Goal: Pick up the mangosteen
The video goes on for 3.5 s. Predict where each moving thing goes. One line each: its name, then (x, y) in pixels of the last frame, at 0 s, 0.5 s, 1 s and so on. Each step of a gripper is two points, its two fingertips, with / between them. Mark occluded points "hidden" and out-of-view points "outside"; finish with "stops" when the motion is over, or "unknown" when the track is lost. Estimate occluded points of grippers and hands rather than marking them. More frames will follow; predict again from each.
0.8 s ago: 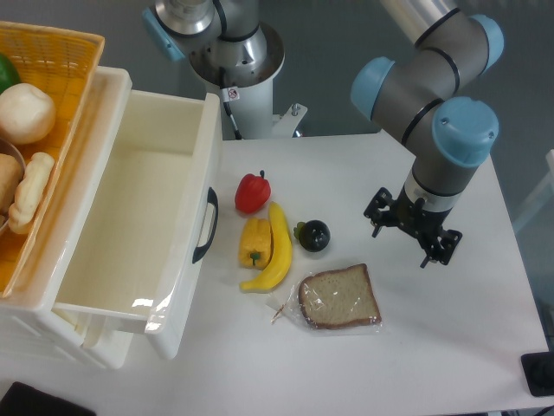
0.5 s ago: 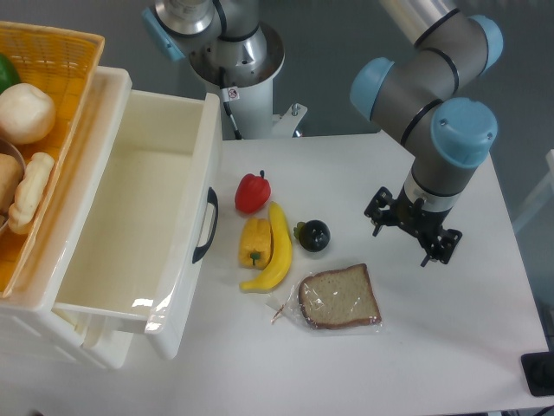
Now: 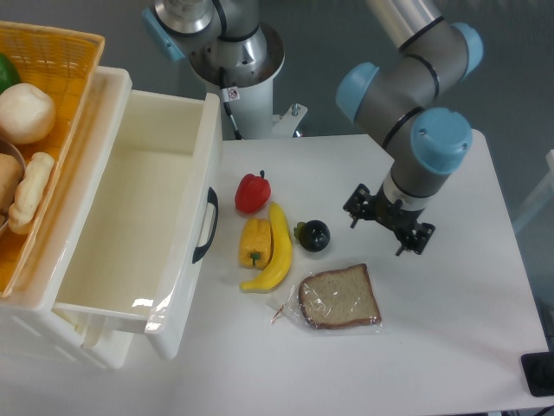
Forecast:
dark purple mangosteen: (313, 236) (313, 236) (313, 236) (313, 236) (315, 236) (319, 237) (334, 240) (373, 245)
gripper: (396, 249)/(355, 224) (368, 238)/(330, 213) (339, 242)/(304, 215) (341, 247)/(306, 220) (335, 253)/(301, 225) (324, 247)/(308, 233) (330, 244)/(329, 243) (375, 255)/(375, 255)

